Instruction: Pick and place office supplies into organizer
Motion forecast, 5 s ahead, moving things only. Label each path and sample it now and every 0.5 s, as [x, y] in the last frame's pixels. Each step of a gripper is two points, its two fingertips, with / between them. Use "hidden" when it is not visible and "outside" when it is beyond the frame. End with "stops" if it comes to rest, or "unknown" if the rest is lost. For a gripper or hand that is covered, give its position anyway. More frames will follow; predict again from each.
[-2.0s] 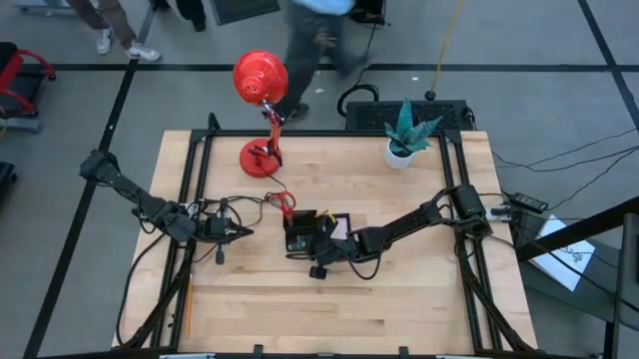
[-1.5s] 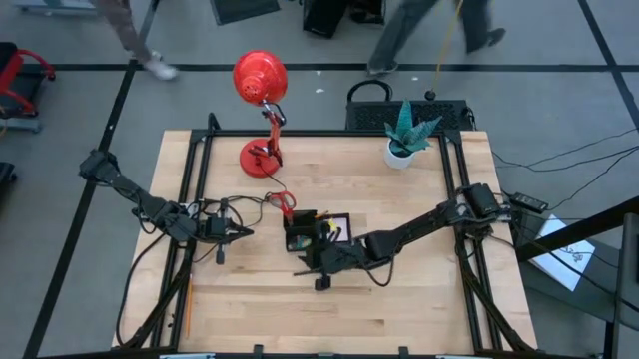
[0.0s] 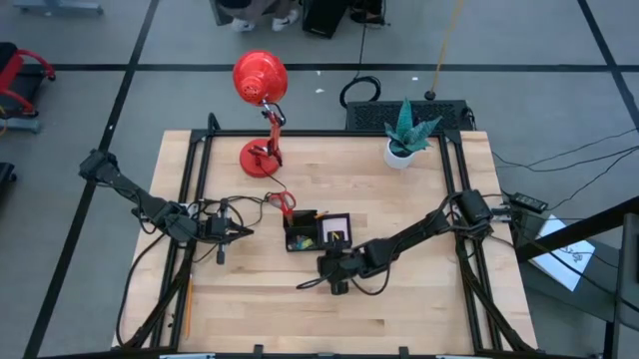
robot's right gripper: [321, 261]/[321, 261] [327, 283]/[327, 283] [321, 288]/[321, 288] [320, 278]/[320, 278] [330, 276]/[330, 276] [333, 285]/[333, 285] [327, 269]/[327, 269] [331, 273]/[331, 273] [334, 294]/[334, 294] [323, 282]/[323, 281] [321, 282]/[321, 282]

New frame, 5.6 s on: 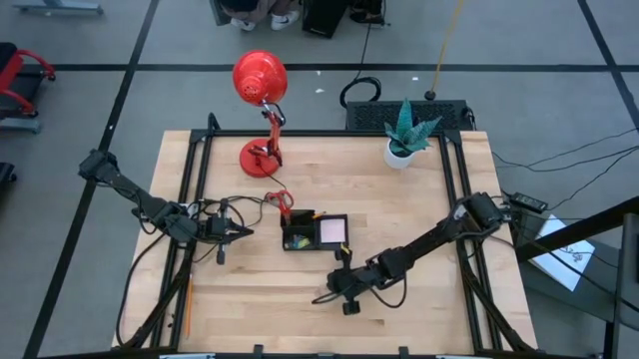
robot's right gripper: [329, 286]/[329, 286] [339, 299]/[339, 299] [343, 297]/[342, 295] [353, 304]/[348, 290] [349, 296]/[340, 283] [347, 306]/[347, 290] [344, 303]/[351, 292] [339, 298]/[348, 290] [350, 298]/[359, 290] stops

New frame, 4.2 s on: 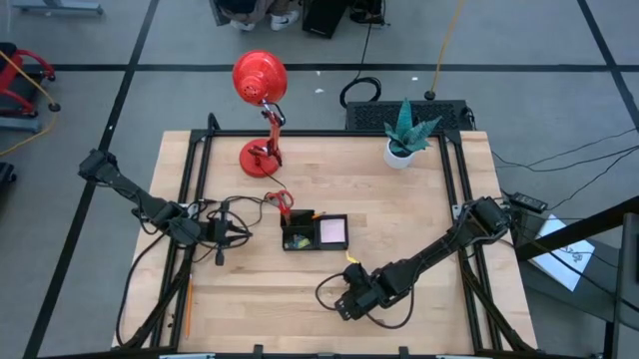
robot's right gripper: [353, 299]/[362, 292] [353, 302]/[361, 296] [354, 300]/[361, 294] [357, 296]/[360, 294] [359, 292]/[359, 292] [361, 280]/[361, 280] [348, 271]/[348, 271] [344, 283]/[345, 281] [359, 283]/[354, 270] [357, 289]/[348, 276] [365, 284]/[356, 273]

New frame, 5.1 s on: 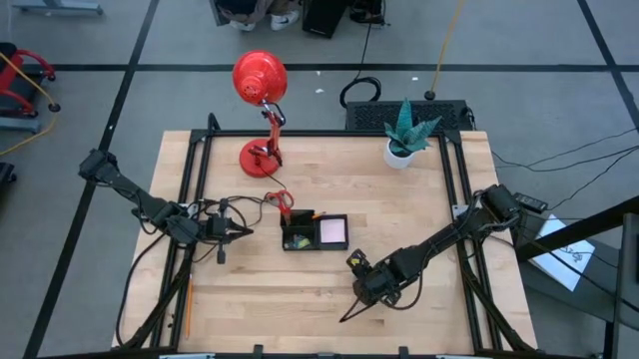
robot's right gripper: [364, 283]/[354, 272] [364, 281]/[355, 271] [363, 282]/[357, 276] [359, 283]/[356, 279] [357, 281]/[355, 280] [345, 280]/[345, 280] [340, 273]/[338, 268] [345, 275]/[342, 264] [342, 275]/[341, 264] [343, 271]/[343, 268] [333, 272]/[333, 271]

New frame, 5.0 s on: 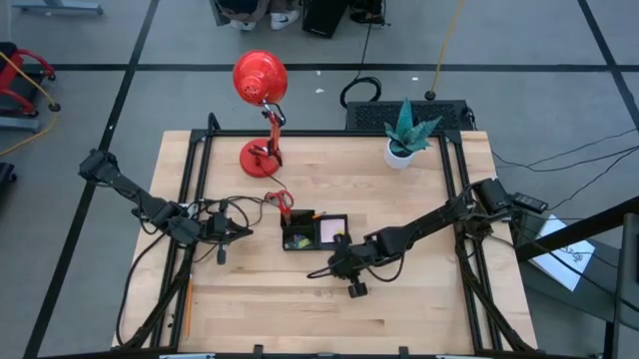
robot's left gripper: [254, 232]/[253, 233] [254, 232]/[254, 233] [254, 232]/[254, 233] [254, 232]/[253, 233] [254, 232]/[253, 233] [253, 248]/[253, 249] [273, 275]/[273, 276] [305, 288]/[305, 291] [332, 284]/[335, 299] stops
robot's right gripper: [333, 272]/[333, 271] [307, 256]/[307, 256] [299, 234]/[299, 234] [299, 236]/[299, 232] [297, 242]/[296, 236] [313, 254]/[313, 254] [344, 237]/[344, 237] [350, 233]/[350, 233] [353, 245]/[353, 245] [370, 242]/[370, 242] [371, 242]/[371, 242]

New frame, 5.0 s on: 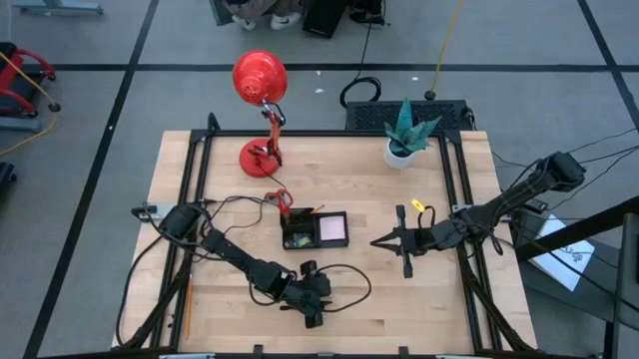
robot's left gripper: [330, 288]/[331, 301] [330, 289]/[331, 302] [328, 287]/[329, 297] [332, 291]/[332, 295] [332, 281]/[332, 286] [305, 247]/[306, 251] [305, 241]/[306, 245] [305, 238]/[307, 244] [305, 238]/[308, 248] [323, 276]/[323, 289] [317, 292]/[317, 292]

